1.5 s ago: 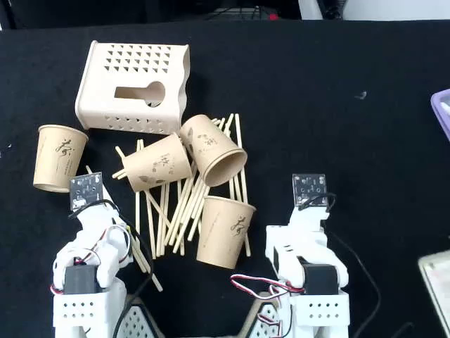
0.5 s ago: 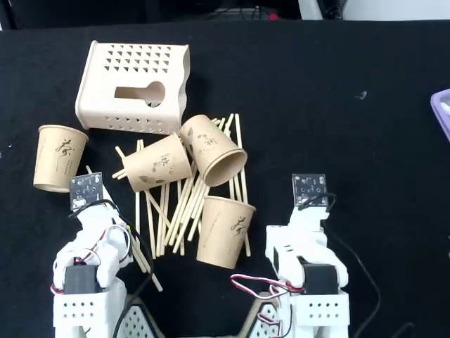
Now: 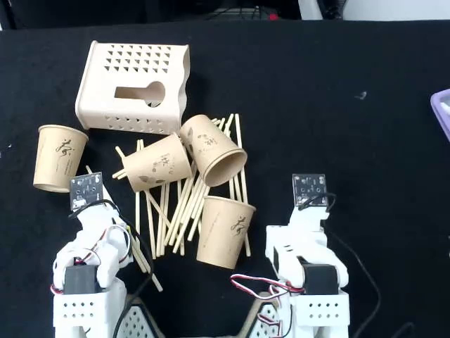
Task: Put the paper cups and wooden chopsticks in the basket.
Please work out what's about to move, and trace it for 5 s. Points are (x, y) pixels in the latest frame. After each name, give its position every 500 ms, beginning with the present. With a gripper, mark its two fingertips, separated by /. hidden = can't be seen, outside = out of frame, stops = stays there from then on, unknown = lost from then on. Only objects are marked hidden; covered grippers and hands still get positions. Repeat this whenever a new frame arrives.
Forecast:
left gripper: (121, 227)/(128, 228) (121, 227)/(128, 228) (121, 227)/(128, 228) (99, 204)/(114, 204) (71, 176)/(97, 174) (55, 149)/(94, 144) (97, 121)/(141, 118) (136, 99)/(176, 100) (148, 94)/(184, 94) (157, 93)/(181, 93) (163, 89)/(178, 89)
right gripper: (288, 230)/(295, 230) (287, 226)/(294, 226) (285, 223)/(292, 223) (287, 194)/(297, 193) (291, 159)/(303, 157) (300, 137)/(323, 134) (300, 130)/(332, 126) (286, 126)/(318, 125) (278, 141)/(309, 140) stops

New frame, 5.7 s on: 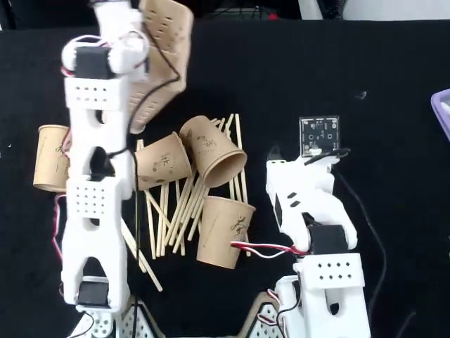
beige plastic basket: (134, 75) (122, 72) (118, 72) (117, 73) (116, 73) (115, 73) (134, 77) (155, 79) (159, 80) (152, 79) (138, 78)
left gripper: (131, 61)/(142, 63) (112, 66)/(123, 67) (106, 75)/(117, 75) (96, 67)/(116, 61) (73, 44)/(105, 28) (52, 38)/(76, 20) (103, 54)/(119, 47) (132, 59)/(141, 59) (136, 61)/(145, 61) (128, 61)/(137, 61) (111, 59)/(121, 58)
right gripper: (275, 145)/(305, 144) (275, 146)/(305, 145) (281, 134)/(311, 133) (276, 103)/(309, 100) (241, 88)/(274, 83) (200, 100)/(230, 90) (199, 105)/(228, 95) (193, 102)/(219, 94) (174, 100)/(197, 92) (158, 100)/(176, 92) (166, 95)/(174, 91)

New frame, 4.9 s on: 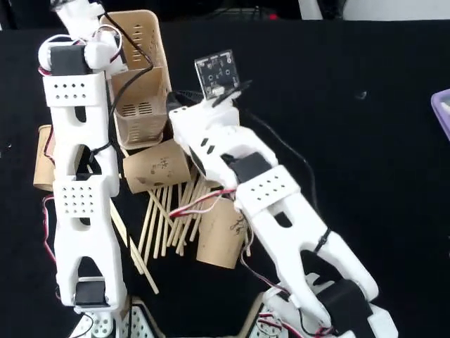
beige plastic basket: (138, 78) (137, 78) (139, 77) (157, 72) (179, 77) (185, 77) (180, 74) (172, 74) (162, 72) (161, 71) (161, 77)
brown paper cup: (212, 151) (212, 151) (212, 152) (212, 153) (247, 162) (280, 155) (293, 147) stops
wooden chopstick: (165, 147) (165, 147) (165, 147) (165, 147) (165, 147) (166, 145) (166, 140) (165, 137) (162, 134) stops
wooden chopstick: (169, 149) (169, 149) (169, 149) (169, 149) (169, 149) (169, 147) (168, 143) (167, 140) stops
left gripper: (112, 59)/(121, 58) (110, 60)/(119, 58) (110, 60)/(119, 59) (116, 63)/(125, 61) (114, 70)/(134, 62) (113, 62)/(133, 52) (121, 68)/(132, 64) (115, 72)/(125, 71) (110, 75)/(119, 74) (110, 76)/(120, 75) (110, 82)/(119, 81)
right gripper: (168, 94)/(175, 91) (159, 96)/(169, 92) (155, 91)/(167, 87) (173, 64)/(183, 59) (191, 55)/(199, 51) (198, 55)/(205, 51) (196, 55)/(204, 51) (197, 60)/(213, 55) (199, 68)/(219, 62) (195, 77)/(212, 71) (199, 82)/(214, 78)

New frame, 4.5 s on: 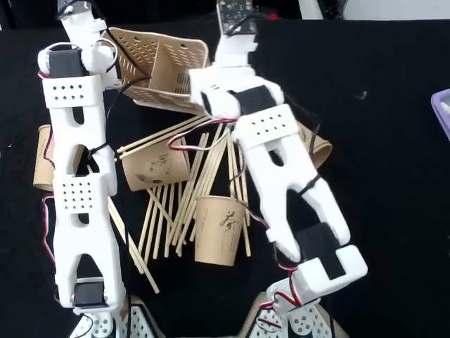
beige plastic basket: (161, 71) (161, 77) (162, 83) (162, 90) (158, 94) (159, 84) (160, 77) (163, 84) stops
wooden chopstick: (161, 134) (163, 132) (165, 131) (163, 133) (166, 139) stops
wooden chopstick: (165, 138) (165, 137) (165, 137) (167, 139) (167, 145) (166, 147) (165, 145) (165, 150) (166, 154) stops
left gripper: (110, 76)/(120, 75) (110, 82)/(119, 81) (109, 88)/(118, 87) (108, 96)/(117, 95) (107, 97)/(116, 96) (104, 84)/(115, 82) (106, 79)/(117, 77) (107, 84)/(119, 81) (109, 88)/(121, 85) (108, 86)/(121, 82) (105, 82)/(123, 75)
right gripper: (195, 77)/(212, 71) (199, 82)/(214, 78) (203, 88)/(215, 84) (205, 94)/(216, 90) (200, 94)/(212, 91) (200, 82)/(211, 78) (201, 76)/(213, 72) (206, 80)/(217, 76) (209, 83)/(220, 79) (206, 80)/(217, 77) (208, 73)/(220, 69)

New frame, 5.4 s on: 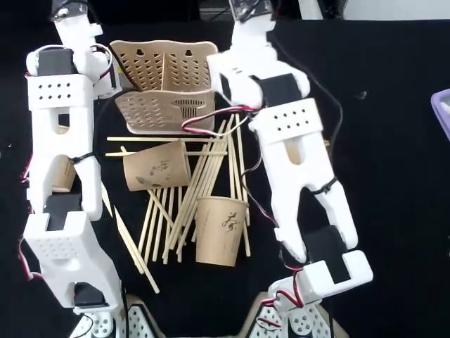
beige plastic basket: (165, 87) (165, 82) (159, 86) (154, 87) (155, 88) (153, 96) (153, 102) (155, 102) (155, 95) (159, 97) (161, 92)
left gripper: (103, 80)/(124, 70) (103, 75)/(129, 63) (108, 82)/(121, 77) (104, 82)/(116, 78) (105, 82)/(117, 79) (100, 94)/(111, 91) (98, 99)/(109, 97) (99, 97)/(111, 95) (102, 91)/(113, 88) (107, 91)/(117, 89) (105, 87)/(117, 83)
right gripper: (211, 63)/(226, 59) (207, 65)/(219, 61) (202, 67)/(214, 63) (193, 73)/(207, 68) (190, 78)/(203, 73) (195, 89)/(208, 85) (198, 98)/(209, 94) (199, 96)/(210, 92) (198, 90)/(209, 86) (200, 93)/(213, 88) (197, 85)/(216, 79)

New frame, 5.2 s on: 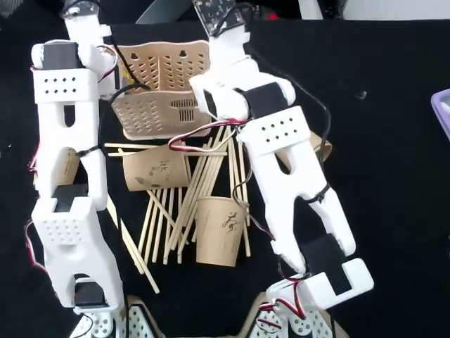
brown paper cup: (296, 145) (296, 145) (296, 145) (296, 145) (296, 145) (302, 144) (320, 129) (289, 64) (242, 54) (194, 43) (184, 41)
left gripper: (104, 85)/(117, 80) (94, 87)/(116, 82) (83, 88)/(116, 84) (84, 127)/(119, 121) (91, 179)/(124, 172) (96, 188)/(130, 180) (99, 189)/(130, 180) stops
right gripper: (195, 82)/(217, 75) (242, 89)/(267, 87) (288, 96)/(317, 99) (301, 125)/(330, 131) (293, 159)/(316, 167) (296, 155)/(309, 161) (309, 134)/(319, 136) (280, 68)/(293, 65) (227, 62)/(239, 57) (174, 55)/(184, 49) (163, 54)/(174, 47)

